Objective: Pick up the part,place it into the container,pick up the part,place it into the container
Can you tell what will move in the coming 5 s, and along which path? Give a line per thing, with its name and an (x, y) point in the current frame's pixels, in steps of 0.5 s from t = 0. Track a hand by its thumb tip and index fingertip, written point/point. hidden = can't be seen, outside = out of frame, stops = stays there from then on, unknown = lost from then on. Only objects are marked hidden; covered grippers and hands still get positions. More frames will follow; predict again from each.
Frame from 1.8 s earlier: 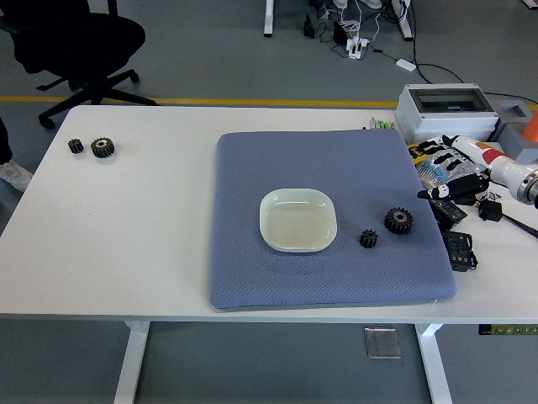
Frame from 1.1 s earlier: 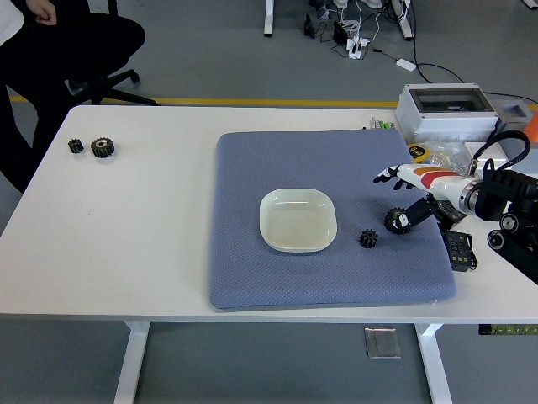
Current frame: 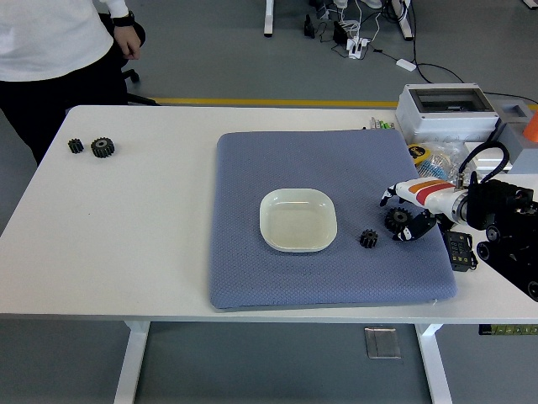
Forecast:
large black gear: (398, 221) (401, 221) (402, 220) (396, 216) (365, 203) (327, 202) (293, 215) (266, 222) (253, 224) stops
white plastic dish: (298, 220) (298, 220) (298, 220) (298, 220) (298, 220) (298, 220) (297, 220) (289, 216) (274, 210) stops
white and black robot hand: (394, 238)/(381, 205) (398, 237)/(389, 214) (397, 235)/(389, 214) (392, 229)/(384, 209) (362, 215)/(353, 194) (324, 215)/(315, 193) (302, 223)/(291, 190) (317, 214)/(304, 163) (357, 222)/(348, 170) (368, 241)/(361, 195) (361, 252)/(356, 218)
human hand with bead bracelet on the left: outside outside outside outside outside outside outside outside (18, 133)/(20, 143) (120, 165)/(121, 183) (253, 211)/(254, 237)
human hand with black watch on the right: (127, 54)/(136, 58) (124, 64)/(134, 67) (122, 64)/(132, 66) (121, 65)/(131, 67) (120, 66)/(130, 68) (120, 66)/(130, 68) (120, 66)/(130, 69) (120, 67)/(130, 70) (154, 79)/(164, 85) (216, 121)/(233, 130) (279, 167)/(299, 188)

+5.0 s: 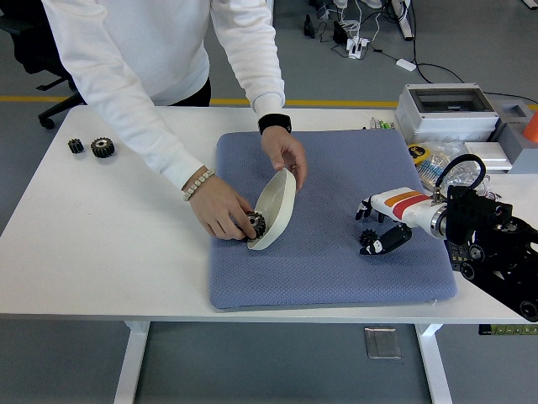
large black gear: (252, 225) (275, 218) (278, 227) stops
small black gear: (368, 238) (372, 238) (375, 232) (349, 205) (311, 215) (301, 222) (306, 232) stops
white plastic dish: (272, 209) (291, 221) stops
white and black robot hand: (361, 252)/(356, 218) (371, 247)/(370, 227) (375, 240)/(374, 223) (350, 215)/(348, 196) (312, 225)/(309, 206) (301, 232)/(299, 212) (305, 239)/(293, 206) (312, 208)/(305, 168) (382, 155)/(390, 138) (440, 169)/(404, 149) (488, 161)/(450, 157)
human hand with bead bracelet on the left: (253, 211)/(254, 237) (274, 205)/(278, 229) (235, 166)/(232, 185) (47, 112)/(44, 120) outside (9, 106)/(5, 112) (13, 102)/(10, 107) (11, 79)/(13, 82) outside outside outside
human hand with black watch on the right: (279, 167)/(299, 188) (290, 189)/(315, 193) (273, 167)/(306, 174) (218, 89)/(230, 88) (169, 59)/(177, 59) (173, 56)/(180, 57) (176, 61)/(184, 63) (175, 70)/(185, 72) (89, 88)/(87, 94) outside outside

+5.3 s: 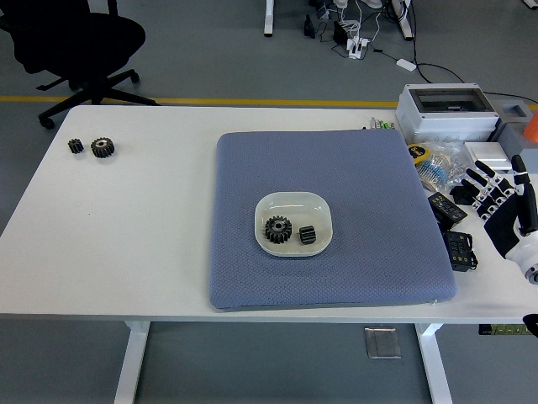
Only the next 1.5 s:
white and black robot hand: (516, 157)/(477, 162) (535, 157)/(493, 159) (536, 157)/(500, 156) (536, 159)/(503, 159)

